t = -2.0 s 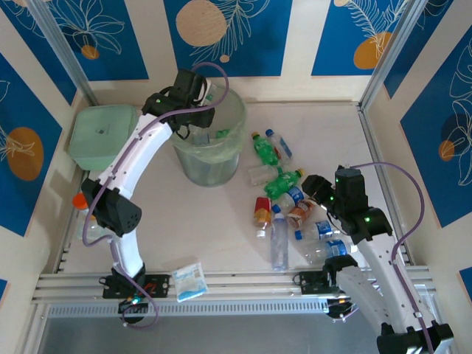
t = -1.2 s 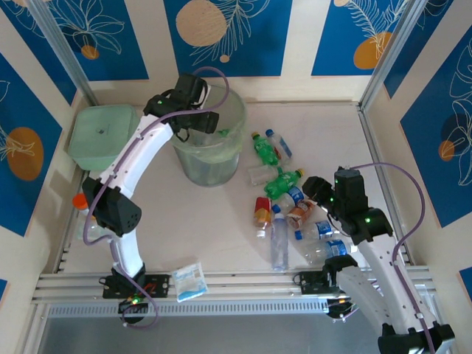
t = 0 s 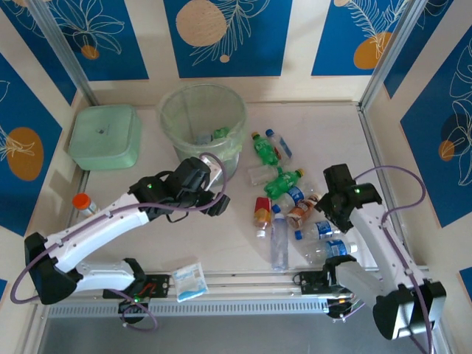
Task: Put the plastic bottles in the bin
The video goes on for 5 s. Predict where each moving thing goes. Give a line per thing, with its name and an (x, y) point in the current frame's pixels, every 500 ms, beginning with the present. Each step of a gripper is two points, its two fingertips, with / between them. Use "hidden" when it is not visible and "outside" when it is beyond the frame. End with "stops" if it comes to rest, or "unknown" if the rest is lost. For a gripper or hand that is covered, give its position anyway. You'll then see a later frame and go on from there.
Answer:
clear bottle with blue label and blue cap: (319, 231) (317, 229) (316, 226) (315, 224) (317, 212) (310, 178) (283, 140) (247, 113) (220, 98) (213, 116) (211, 136)
robot's left gripper: (202, 185)/(224, 199) (202, 186)/(224, 199) (202, 187)/(223, 199) (200, 188)/(221, 200) (197, 187)/(218, 199) (192, 190)/(214, 201) (184, 195)/(206, 203) (171, 197)/(193, 202) stops
robot's right gripper: (326, 210)/(342, 223) (324, 218)/(337, 232) (320, 214)/(332, 228) (318, 211)/(329, 224) (320, 201)/(331, 213) (321, 167)/(332, 178) (288, 119)/(300, 128) (250, 95)/(261, 101) (217, 84)/(228, 88) (205, 86)/(222, 92) (213, 92)/(231, 97)

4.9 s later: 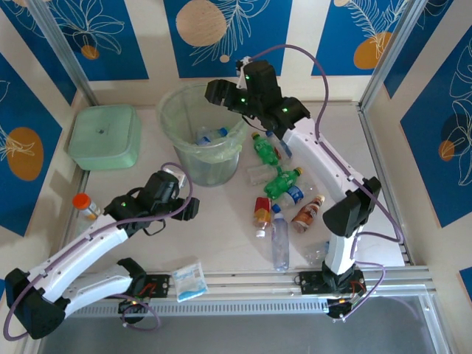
clear bottle with blue label and white cap: (329, 251) (329, 251) (329, 251) (329, 251) (329, 251) (329, 251) (328, 246) (325, 238) (323, 235) (322, 230) (322, 226)
robot's right gripper: (209, 91)/(227, 96) (251, 105)/(270, 111) (292, 140)/(313, 149) (308, 194)/(327, 205) (323, 226)/(337, 243) (321, 236)/(330, 254) (317, 228)/(327, 246) (326, 216)/(337, 235) (323, 226)/(332, 244) (323, 222)/(332, 239) (324, 220)/(332, 235)

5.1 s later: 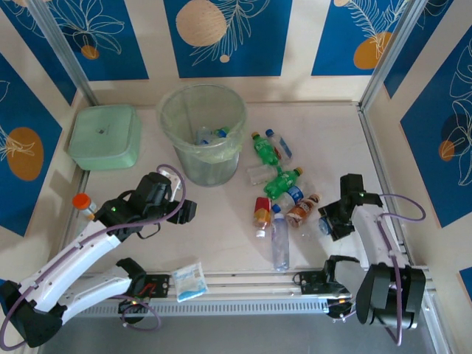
clear bottle with blue label and white cap: (322, 226) (302, 176) (257, 116) (229, 104) (206, 117) (194, 135) stops
brown coffee bottle: (302, 210) (303, 209) (303, 209) (303, 209) (303, 209) (303, 209) (303, 209) (303, 209) (304, 209) (308, 212) (314, 216)
robot's left gripper: (171, 199)/(192, 206) (171, 200)/(192, 205) (171, 200)/(192, 205) (172, 198)/(192, 202) (171, 198)/(192, 203) (170, 193)/(191, 198) (180, 198)/(199, 204) (213, 214)/(232, 223) (244, 216)/(263, 228) (256, 215)/(274, 226) (254, 212)/(271, 222)
robot's right gripper: (324, 219)/(332, 234) (302, 161)/(315, 173) (252, 105)/(266, 111) (222, 82)/(235, 87) (206, 97)/(225, 102) (221, 94)/(241, 99) (278, 135)/(297, 143) (306, 185)/(323, 197) (313, 188)/(328, 202) stops

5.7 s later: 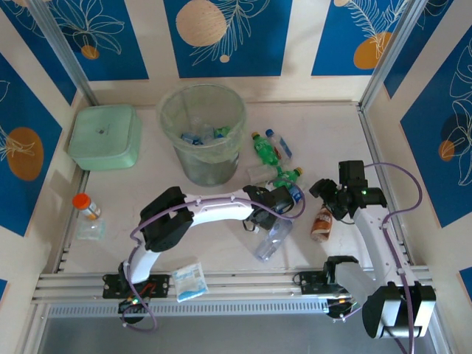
bottle with red and yellow label: (263, 212) (264, 209) (269, 181) (218, 126) (201, 109) (206, 126) (199, 133) stops
brown coffee bottle: (322, 222) (323, 221) (316, 218) (312, 217) (312, 217) (318, 221) (322, 222) (318, 221) (315, 220) (313, 220) (314, 210)
robot's left gripper: (254, 212)/(266, 219) (255, 208)/(268, 215) (262, 179)/(276, 189) (205, 118)/(222, 123) (192, 109)/(207, 110) (185, 110)/(210, 113) (185, 147)/(210, 155) (180, 186)/(202, 192) (183, 196)/(204, 202) stops
robot's right gripper: (316, 193)/(331, 207) (329, 200)/(342, 217) (328, 201)/(341, 217) (319, 201)/(333, 216) (315, 201)/(330, 215) (318, 197)/(333, 211) (328, 203)/(343, 219) (320, 211)/(335, 226) (309, 213)/(325, 227) (306, 217)/(320, 229) (309, 203)/(321, 214)

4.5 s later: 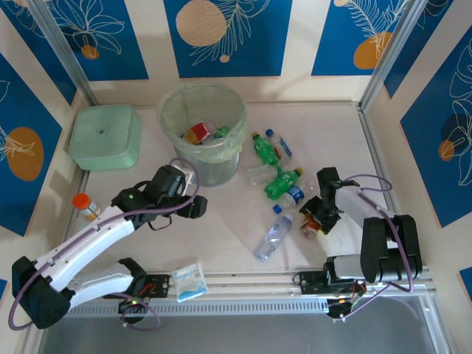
bottle with red and yellow label: (198, 133) (198, 133) (198, 133) (198, 133) (198, 133) (198, 133) (198, 133) (196, 133) (187, 133) (183, 134) (183, 134)
brown coffee bottle: (313, 220) (314, 210) (314, 192) (304, 168) (286, 136) (267, 108) (243, 97) (224, 96) (223, 127) stops
robot's right gripper: (306, 217)/(320, 229) (308, 203)/(321, 214) (309, 187)/(322, 198) (294, 167)/(309, 176) (272, 138)/(288, 143) (256, 111)/(273, 115) (225, 97)/(241, 100) (212, 96)/(229, 99) (209, 96)/(229, 99) (229, 101)/(249, 104) (281, 123)/(301, 130)

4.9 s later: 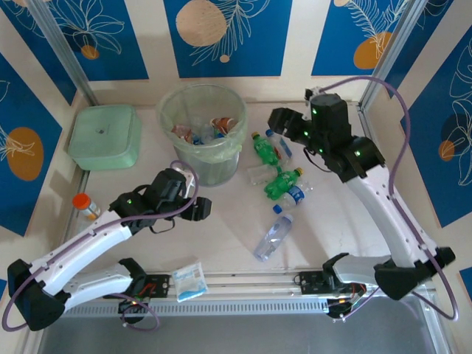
robot's left gripper: (189, 201)/(208, 206) (193, 203)/(212, 210) (202, 209)/(221, 219) (217, 216)/(237, 231) (248, 225)/(266, 244) (265, 230)/(281, 251) (262, 236)/(276, 254) (262, 237)/(273, 253) (262, 227)/(275, 243) (260, 234)/(274, 252) (260, 239)/(271, 253)
robot's right gripper: (274, 116)/(294, 123) (306, 156)/(325, 166) (315, 171)/(332, 184) (313, 179)/(329, 192) (315, 183)/(331, 197) (320, 188)/(335, 203) stops

